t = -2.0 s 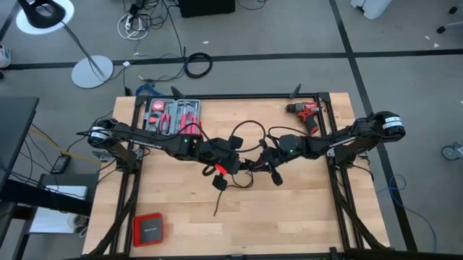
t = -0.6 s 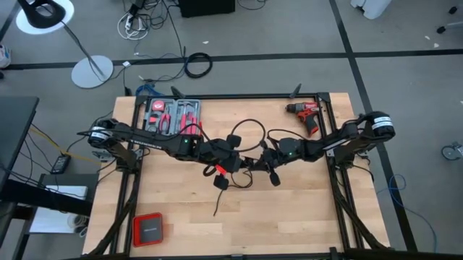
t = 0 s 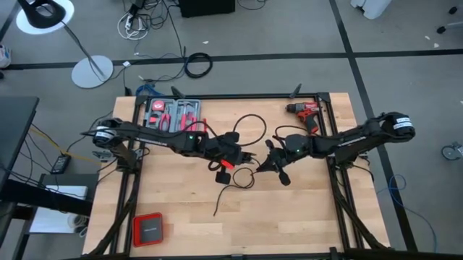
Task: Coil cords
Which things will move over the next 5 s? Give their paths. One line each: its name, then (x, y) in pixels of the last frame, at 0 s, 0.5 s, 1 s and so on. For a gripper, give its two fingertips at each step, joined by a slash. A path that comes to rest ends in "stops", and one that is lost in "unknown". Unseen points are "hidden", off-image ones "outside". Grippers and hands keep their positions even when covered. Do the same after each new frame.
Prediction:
robot's left gripper: (243, 164)/(243, 164) (245, 176)/(245, 176) (243, 180)/(243, 180) (245, 183)/(245, 183) (247, 183)/(247, 183) (249, 181)/(249, 181) (250, 179)/(250, 179) (251, 178)/(251, 178) (252, 178)/(252, 178) (255, 179)/(255, 179) (256, 177)/(256, 177)
robot's right gripper: (257, 170)/(257, 170) (264, 173)/(264, 173) (262, 169)/(262, 169) (254, 160)/(254, 159) (247, 158)/(247, 158) (246, 163)/(246, 162) (248, 166)/(247, 163) (249, 163)/(248, 161) (251, 160)/(251, 159) stops

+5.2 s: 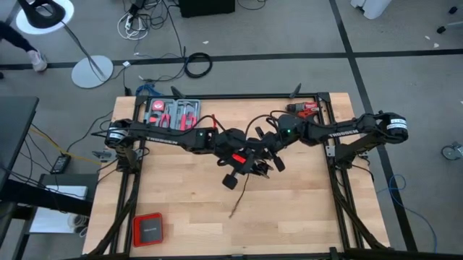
thin black cord: (250, 178) (252, 177) (253, 177) (254, 176) (254, 176) (255, 176) (254, 175) (255, 174) (257, 173) stops
robot's left gripper: (260, 175)/(260, 175) (261, 177)/(261, 177) (263, 176)/(263, 176) (263, 176)/(263, 176) (263, 176)/(263, 176) (262, 176)/(262, 176) (262, 176)/(262, 176) (267, 175)/(267, 175) (269, 169)/(269, 169) (268, 174)/(268, 174) (269, 173)/(269, 173)

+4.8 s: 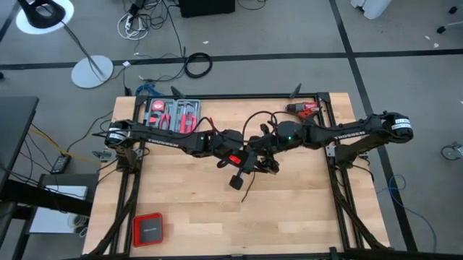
thin black cord: (258, 172) (260, 173) (262, 172) (263, 168) (263, 166) (262, 167) (260, 168) (262, 171) (264, 168) stops
robot's left gripper: (267, 173)/(267, 173) (267, 176)/(267, 176) (266, 178)/(266, 178) (256, 170)/(256, 170) (253, 166)/(253, 166) (254, 169)/(254, 169) (253, 174)/(253, 174) (254, 175)/(253, 175) (255, 170)/(255, 170) (256, 171)/(256, 171) (260, 169)/(260, 169)
robot's right gripper: (248, 153)/(248, 153) (249, 162)/(249, 162) (252, 160)/(252, 160) (261, 160)/(261, 160) (265, 150)/(265, 149) (254, 153)/(254, 153) (249, 160)/(249, 160) (253, 164)/(253, 164) (254, 161)/(252, 157) (263, 160)/(261, 155) (262, 162)/(260, 157)

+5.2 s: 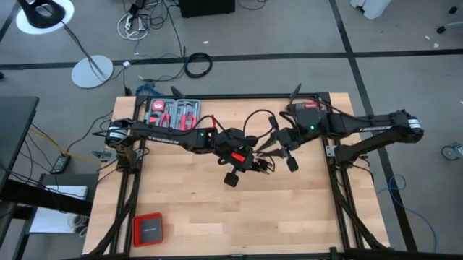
robot's right gripper: (259, 156)/(257, 152) (259, 163)/(256, 159) (255, 157)/(253, 153) (264, 161)/(262, 157) (267, 163)/(266, 159) (275, 151)/(274, 147) (263, 154)/(263, 150) (255, 163)/(254, 160) (251, 161)/(250, 157) (248, 162)/(247, 157) (249, 166)/(247, 162)

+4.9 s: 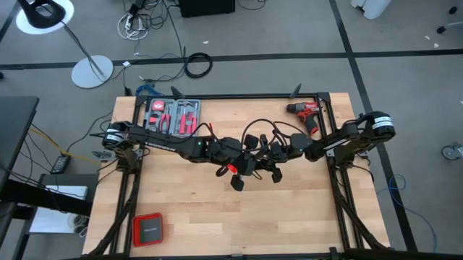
robot's right gripper: (249, 166)/(247, 161) (250, 165)/(249, 160) (250, 160)/(248, 156) (246, 159)/(246, 158) (246, 165)/(246, 165) (246, 160)/(246, 160) (257, 155)/(257, 154) (263, 151)/(263, 151) (255, 149)/(254, 148) (251, 151)/(251, 151) (248, 154)/(248, 153)

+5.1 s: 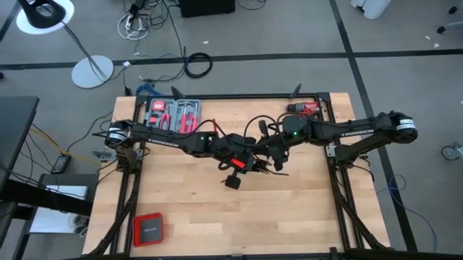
thin black cord: (262, 168) (262, 168) (262, 168) (261, 171) (262, 172) (264, 170) (269, 168) (267, 163) (258, 160) (256, 164) (254, 168)
robot's left gripper: (258, 171)/(258, 171) (259, 170)/(259, 170) (257, 168)/(257, 168) (255, 170)/(255, 170) (254, 176)/(254, 176) (254, 176)/(254, 176) (254, 180)/(254, 180) (256, 178)/(256, 178) (257, 178)/(257, 178) (264, 177)/(264, 177) (267, 171)/(267, 171)
robot's right gripper: (248, 153)/(248, 153) (255, 157)/(255, 157) (254, 150)/(254, 149) (252, 150)/(252, 149) (251, 151)/(251, 149) (252, 147)/(252, 143) (263, 153)/(263, 144) (279, 147)/(282, 136) (270, 153)/(270, 143) (262, 161)/(260, 153) (253, 162)/(252, 154)

